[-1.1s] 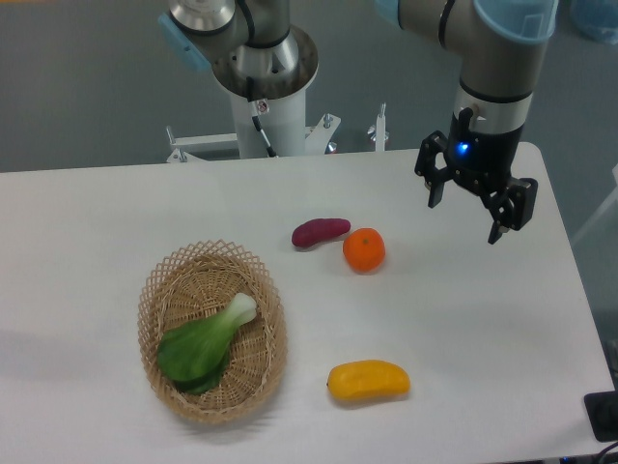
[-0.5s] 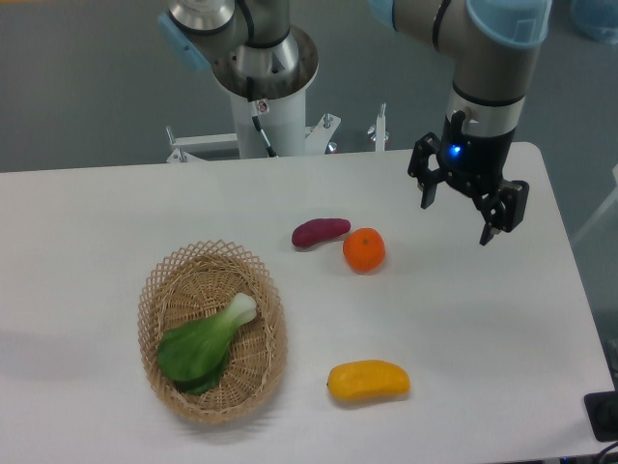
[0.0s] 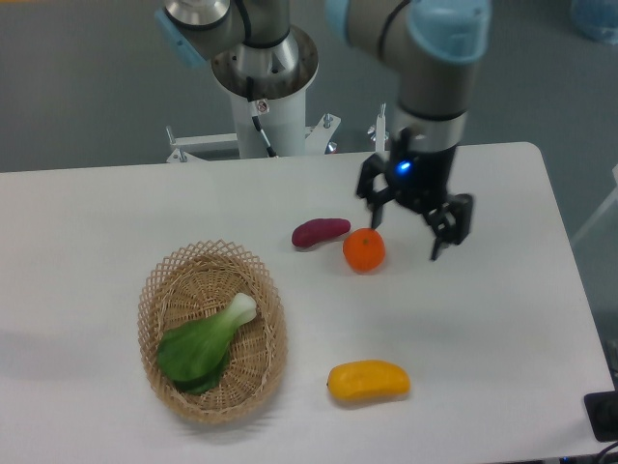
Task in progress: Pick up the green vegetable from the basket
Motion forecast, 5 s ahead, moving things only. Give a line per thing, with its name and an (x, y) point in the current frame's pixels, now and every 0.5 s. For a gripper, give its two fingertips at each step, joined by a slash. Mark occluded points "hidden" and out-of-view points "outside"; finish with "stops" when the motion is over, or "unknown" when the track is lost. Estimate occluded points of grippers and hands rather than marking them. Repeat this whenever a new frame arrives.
green bok choy: (203, 346) (203, 346) (203, 346) (203, 346) (203, 346) (203, 347) (204, 351) (205, 355) (210, 357) (230, 353) (279, 338)
gripper: (437, 252)/(381, 225) (326, 288)/(276, 262) (263, 308)/(221, 278) (258, 320)/(218, 291) (252, 332)/(214, 303) (248, 330)/(223, 311) (241, 326)/(231, 318) (237, 325)/(232, 320) (244, 325)/(239, 321) (262, 316)/(257, 312) (315, 307)/(308, 303)

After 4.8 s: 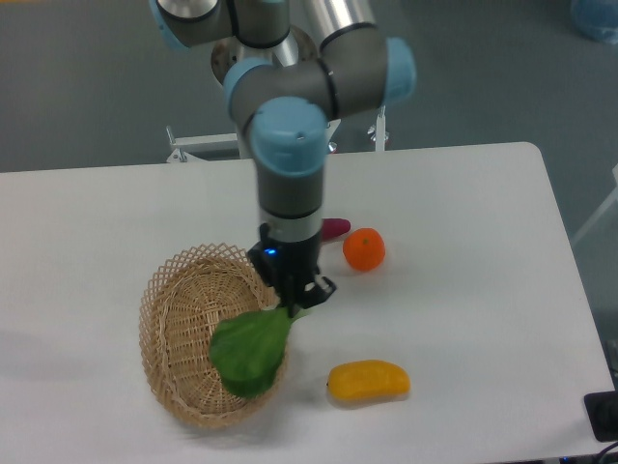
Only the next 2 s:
green bok choy: (254, 349) (330, 317) (381, 295) (400, 288) (410, 284)
gripper: (291, 313)/(284, 309) (378, 283)/(371, 279) (432, 258)/(425, 253) (449, 254)/(442, 249) (451, 253)/(444, 248)

